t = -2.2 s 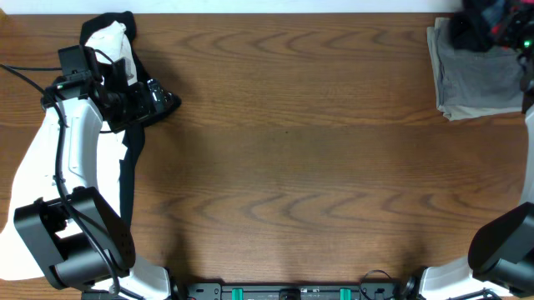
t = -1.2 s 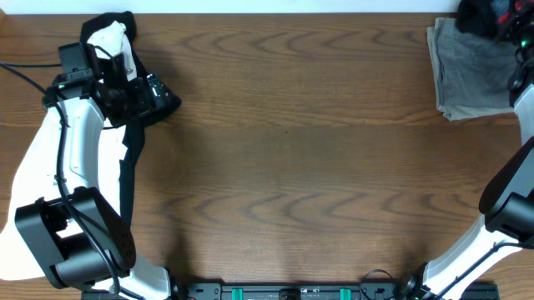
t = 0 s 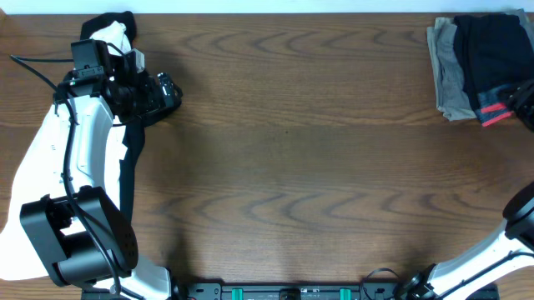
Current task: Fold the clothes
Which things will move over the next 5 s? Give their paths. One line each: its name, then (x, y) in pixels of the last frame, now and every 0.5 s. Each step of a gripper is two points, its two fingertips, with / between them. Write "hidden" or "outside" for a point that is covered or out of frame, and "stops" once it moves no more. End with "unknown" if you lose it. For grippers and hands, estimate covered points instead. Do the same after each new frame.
robot's right gripper: (507, 91)/(520, 104) (517, 49)/(517, 49) (508, 45)/(508, 45) (478, 67)/(493, 68) (488, 50)/(518, 53) (511, 58)/outside (522, 57)/outside (485, 2)/(532, 6) (358, 39)/(395, 30) (287, 87)/(316, 70) (305, 62)/(346, 38)

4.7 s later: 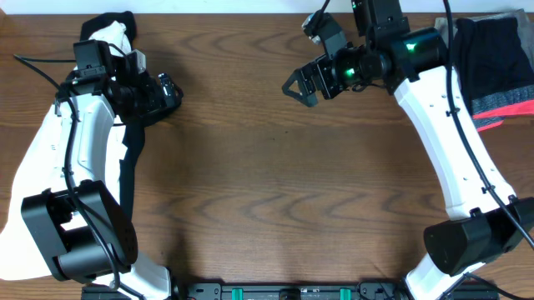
robot's left gripper: (150, 104)/(182, 93) (150, 104)/(182, 93) (150, 104)/(182, 93) (150, 104)/(182, 93) (150, 104)/(182, 93) (150, 104)/(182, 93) (150, 104)/(182, 93) (150, 90)/(186, 87) (181, 123)/(219, 144) (172, 162)/(212, 173) (165, 166)/(207, 175)
robot's right gripper: (286, 88)/(318, 69) (337, 65)/(384, 39) (393, 149)/(443, 134) (383, 174)/(429, 162) (383, 177)/(429, 168) (387, 175)/(434, 167) stops

